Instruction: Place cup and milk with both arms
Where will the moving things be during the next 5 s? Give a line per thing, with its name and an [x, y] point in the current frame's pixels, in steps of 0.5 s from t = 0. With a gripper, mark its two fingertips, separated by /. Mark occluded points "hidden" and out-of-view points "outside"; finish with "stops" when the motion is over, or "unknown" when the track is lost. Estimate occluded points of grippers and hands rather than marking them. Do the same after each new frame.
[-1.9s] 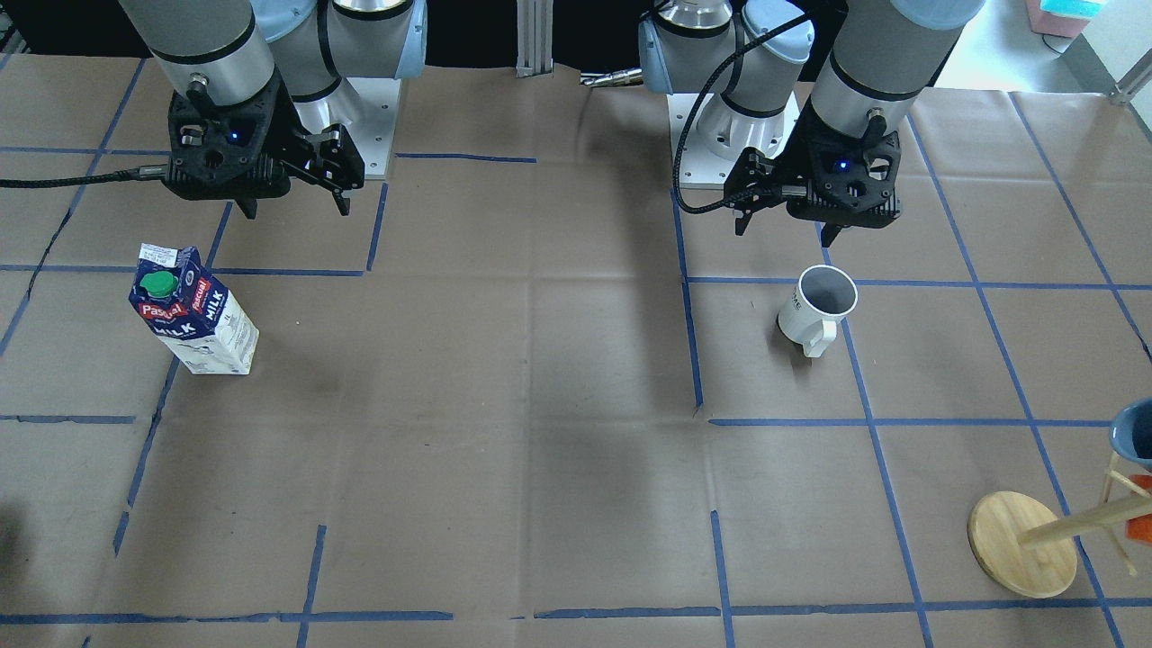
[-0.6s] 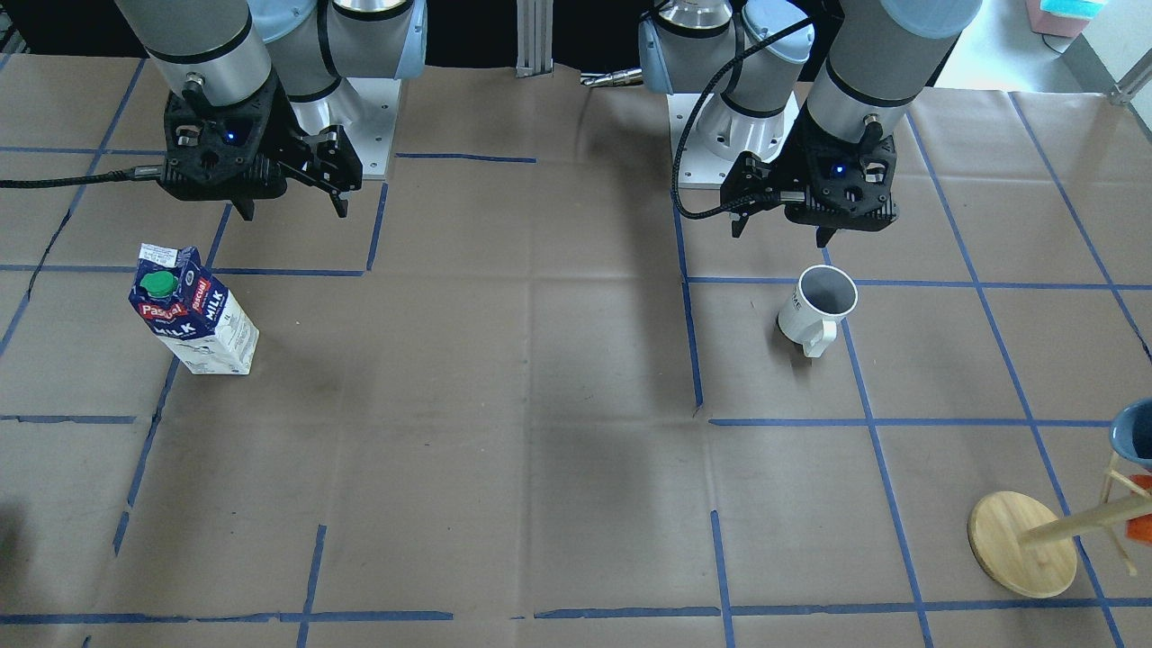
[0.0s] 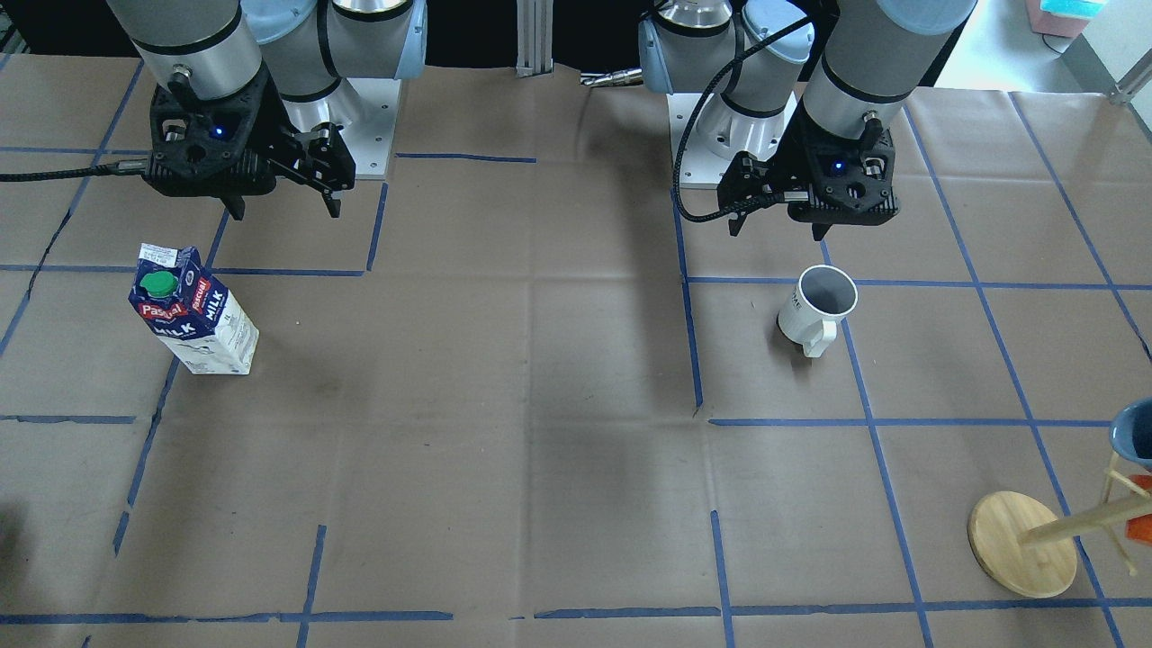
robot's left gripper: [809, 243]/[733, 238] [802, 242]/[727, 237] [801, 247]/[726, 242] [796, 249]/[723, 244] [798, 251]/[725, 245] [817, 264]/[749, 255] [853, 288]/[788, 278] [880, 305]/[816, 296] [886, 317]/[824, 308] [867, 318]/[812, 310] [845, 311]/[828, 310]

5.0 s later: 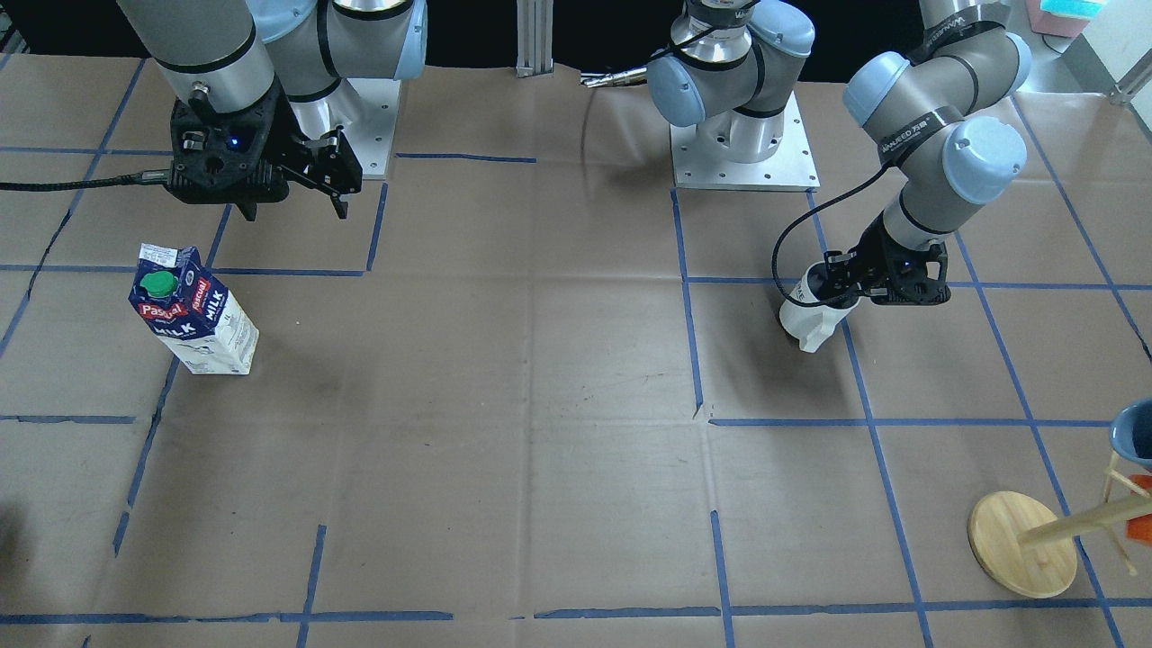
white mug: [817, 306] [787, 317] [758, 328] [707, 361] [637, 414] [570, 466] [560, 495] stops
robot's left gripper: [847, 311]/[826, 310] [840, 312]/[837, 312] [806, 327]/[803, 327] [707, 389]/[703, 389] [619, 455]/[616, 455] [603, 490]/[600, 490] [592, 510]/[587, 510] [597, 510]/[581, 511] [638, 483]/[568, 486] [676, 400]/[589, 396] [750, 263]/[659, 248]
robot's right gripper: [324, 216]/[235, 215] [321, 216]/[231, 216] [314, 211]/[220, 210] [304, 212]/[208, 209] stops

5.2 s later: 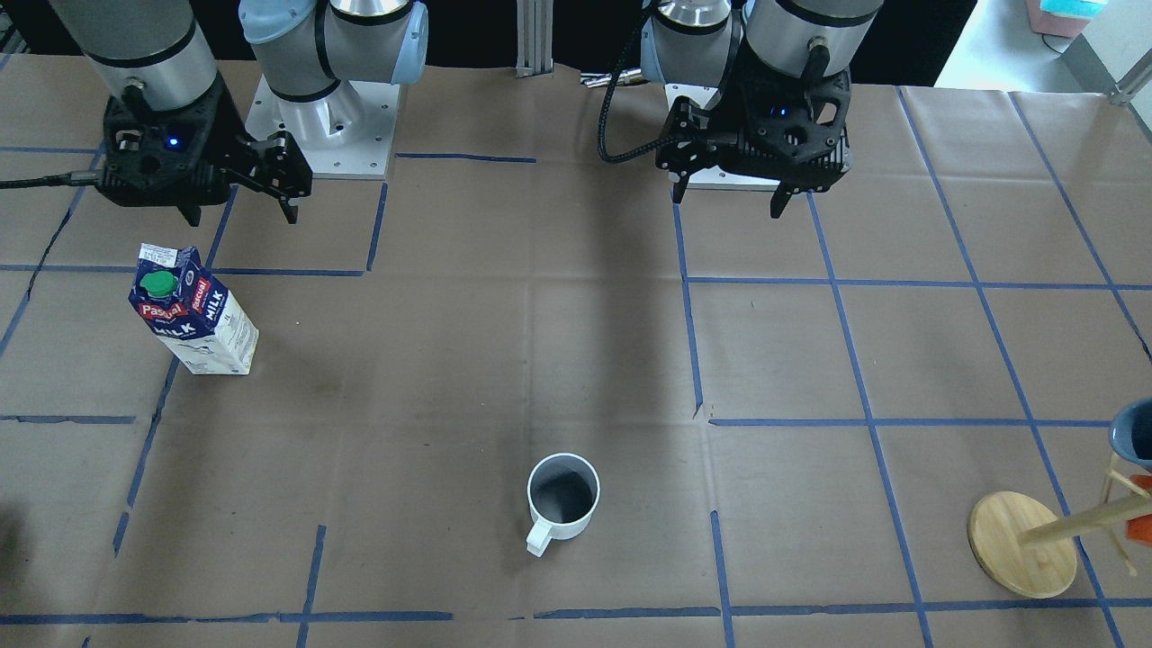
blue and white milk carton: [194, 315] [194, 315] [194, 315] [194, 315] [194, 315] [193, 315] [155, 324] [169, 354] [264, 418] [357, 459] [446, 475]
robot's left gripper: [768, 214]/[679, 199] [794, 141]/[707, 129] [812, 121]/[726, 111] stops
robot's right gripper: [270, 218]/[174, 217] [146, 217]/[46, 219] [145, 247]/[51, 250] [172, 285]/[87, 287] [182, 298]/[103, 300] [169, 303]/[119, 305] [121, 301]/[84, 302] [93, 328]/[50, 329] [225, 399]/[179, 400] [397, 498]/[350, 497] [484, 504]/[445, 502]

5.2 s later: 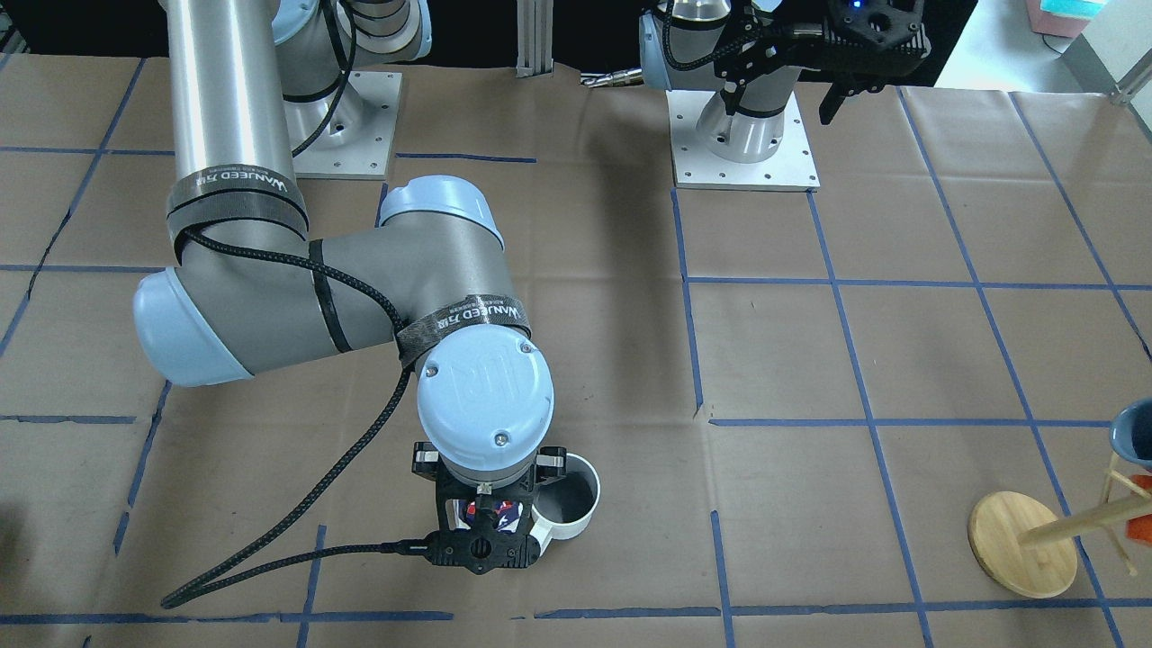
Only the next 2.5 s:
robot's right gripper: [496, 491]/[458, 489] [511, 491]/[430, 484] [478, 454]/[381, 449] [341, 329]/[237, 325] [294, 221]/[200, 210] [299, 212]/[207, 201]

